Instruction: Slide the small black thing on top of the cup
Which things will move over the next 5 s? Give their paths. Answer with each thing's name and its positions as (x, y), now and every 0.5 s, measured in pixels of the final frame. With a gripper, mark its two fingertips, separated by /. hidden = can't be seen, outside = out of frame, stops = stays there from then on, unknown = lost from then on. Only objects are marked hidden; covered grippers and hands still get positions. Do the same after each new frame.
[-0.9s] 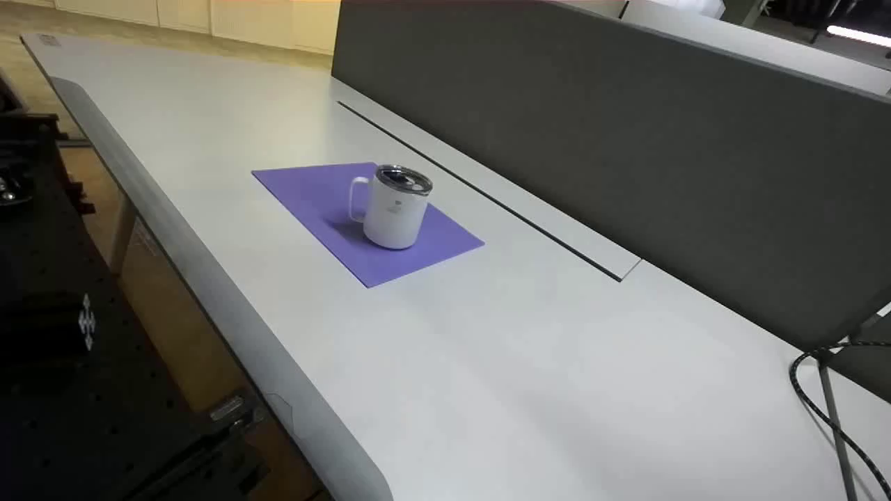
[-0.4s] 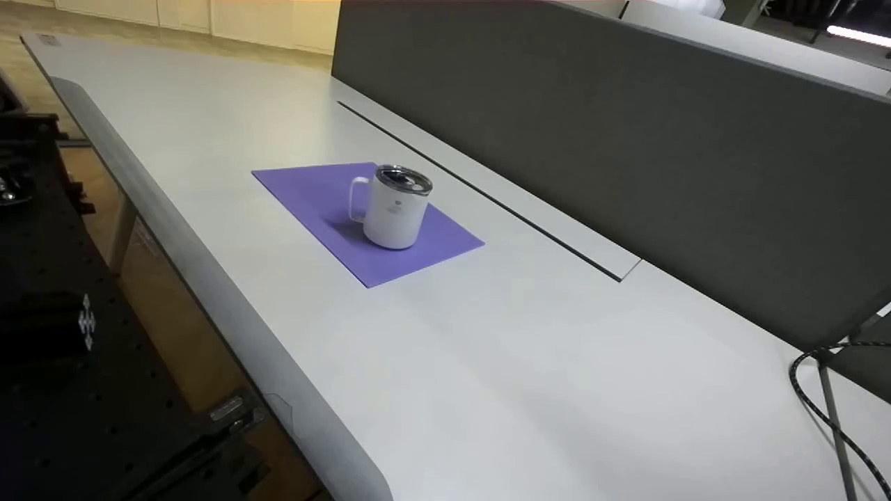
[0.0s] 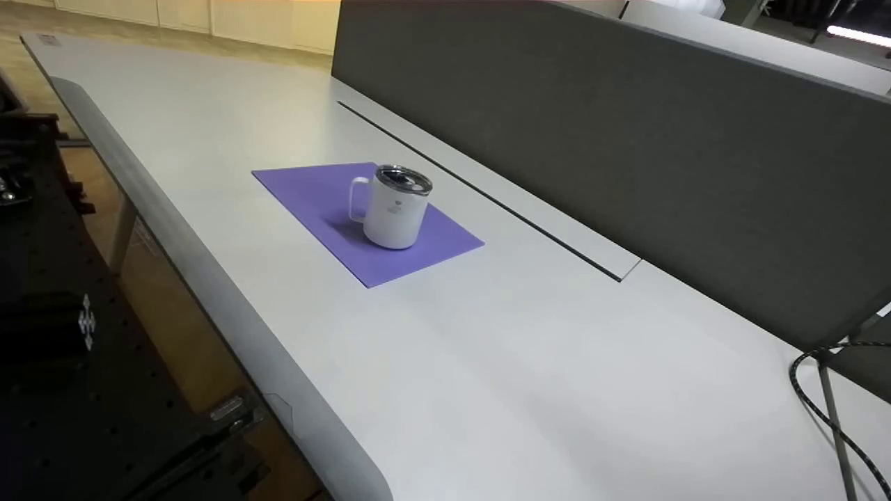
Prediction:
black robot gripper: outside outside (427, 79)/(440, 85) (430, 90)/(440, 94) (433, 103)/(441, 105) (434, 117)/(440, 118) (405, 154)/(411, 156) (392, 170)/(398, 173) (393, 175)/(398, 177) stops

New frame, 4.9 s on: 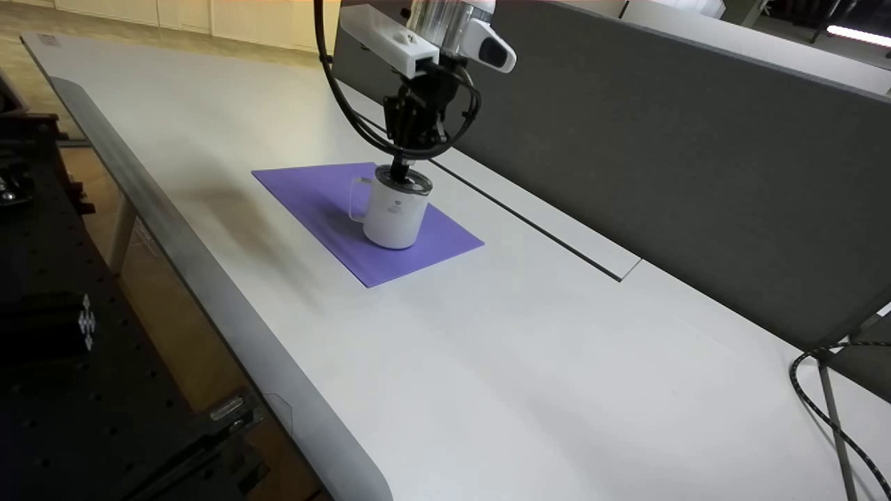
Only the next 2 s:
black robot gripper: (394, 180)/(400, 181) (410, 163)/(415, 165) (431, 104)/(444, 109) (424, 80)/(461, 95) (414, 72)/(468, 92)

